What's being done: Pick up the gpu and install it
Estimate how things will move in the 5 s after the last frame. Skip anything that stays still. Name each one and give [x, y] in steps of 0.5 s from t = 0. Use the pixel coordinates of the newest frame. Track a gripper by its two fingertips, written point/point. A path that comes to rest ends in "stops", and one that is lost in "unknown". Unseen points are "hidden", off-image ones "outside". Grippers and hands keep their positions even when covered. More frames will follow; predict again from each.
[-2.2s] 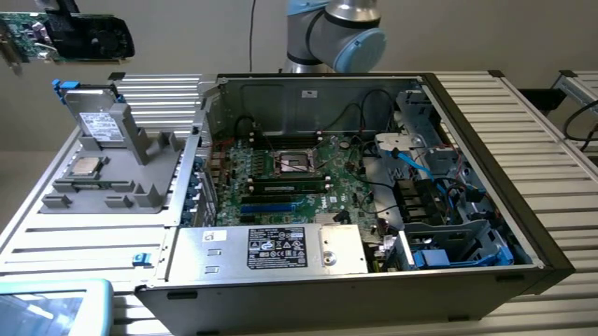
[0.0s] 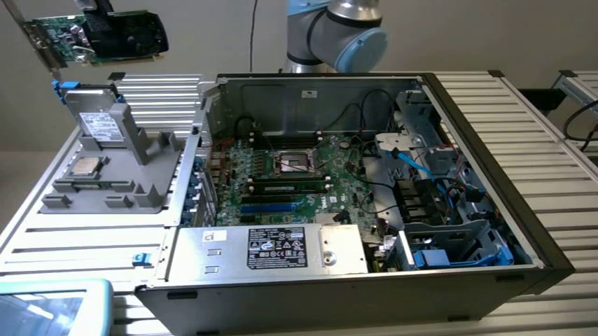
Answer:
green and black graphics card: [95, 38] [113, 38] [131, 38] [144, 38] [157, 38] [167, 39] [176, 39] [185, 39] [190, 39] [194, 39] [199, 39]
gripper: [110, 25]/[106, 30] [129, 24]/[125, 30] [145, 24]/[142, 29] [158, 24]/[156, 29] [172, 24]/[169, 29] [183, 24]/[181, 29] [193, 24]/[192, 29] [198, 25]/[196, 30] [207, 25]/[206, 30] [214, 25]/[213, 30] [214, 25]/[212, 30]

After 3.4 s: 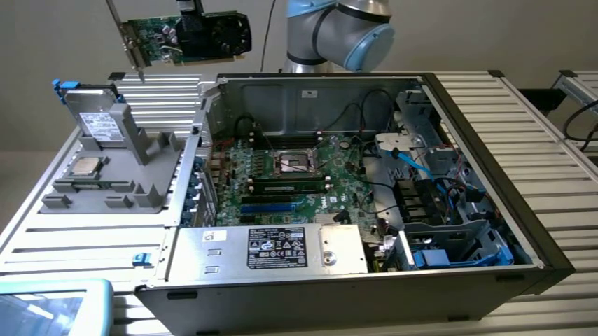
green and black graphics card: [184, 39] [189, 39] [193, 39] [198, 39] [203, 39] [208, 40] [217, 41] [229, 42] [240, 43] [248, 45] [252, 46]
gripper: [197, 25]/[196, 30] [204, 25]/[203, 30] [214, 25]/[213, 30] [214, 25]/[212, 30] [215, 25]/[213, 30] [219, 25]/[217, 30] [228, 26]/[227, 31] [239, 27]/[237, 32] [250, 28]/[249, 33] [260, 29]/[259, 34] [267, 30]/[266, 36]

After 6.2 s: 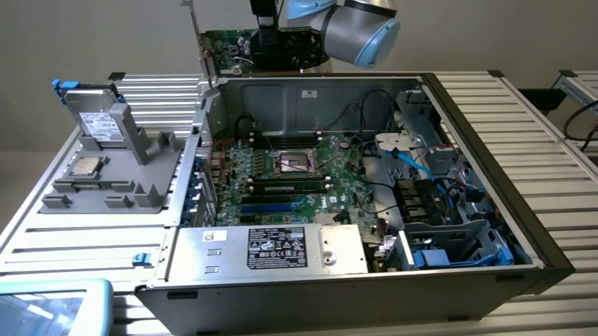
green and black graphics card: [262, 50] [262, 51] [262, 52] [262, 53] [260, 56] [262, 61] [270, 68] [275, 80] [279, 90] [281, 97] [283, 104]
gripper: [270, 37]/[269, 42] [270, 37]/[269, 42] [270, 37]/[269, 43] [271, 39]/[270, 45] [270, 43]/[269, 48] [271, 48]/[270, 53] [279, 55]/[278, 61] [285, 67]/[284, 73] [289, 78]/[289, 85] [293, 86]/[293, 93] [294, 93]/[294, 100]

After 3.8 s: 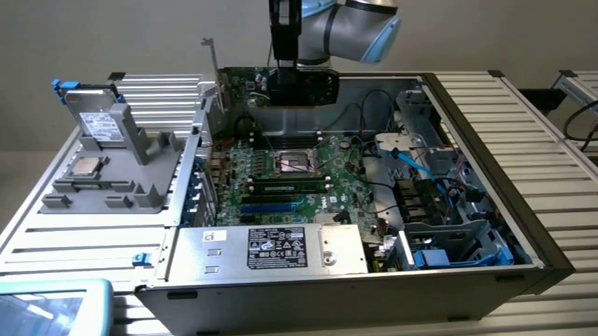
green and black graphics card: [278, 87] [280, 94] [282, 101] [284, 109] [283, 118] [281, 129] [281, 139] [281, 147] [280, 152] [279, 157] [278, 162]
gripper: [287, 74]/[287, 81] [292, 83]/[291, 90] [294, 90]/[294, 97] [294, 97]/[294, 104] [291, 110]/[291, 117] [290, 119]/[290, 127] [291, 130]/[291, 138] [291, 138]/[290, 146] [289, 144]/[289, 152] [288, 149]/[289, 157] [287, 152]/[288, 160]

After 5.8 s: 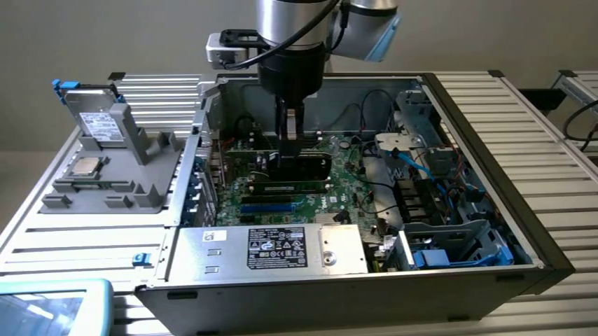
green and black graphics card: [277, 167] [277, 168] [276, 170] [276, 172] [276, 175] [275, 177] [274, 180] [273, 182] [269, 184] [266, 186] [264, 188]
gripper: [286, 157]/[287, 165] [286, 159]/[286, 167] [286, 161]/[287, 169] [288, 164]/[288, 172] [286, 165]/[286, 173] [284, 168]/[285, 176] [284, 170]/[284, 178] [283, 173]/[283, 181] [278, 175]/[278, 183] stops

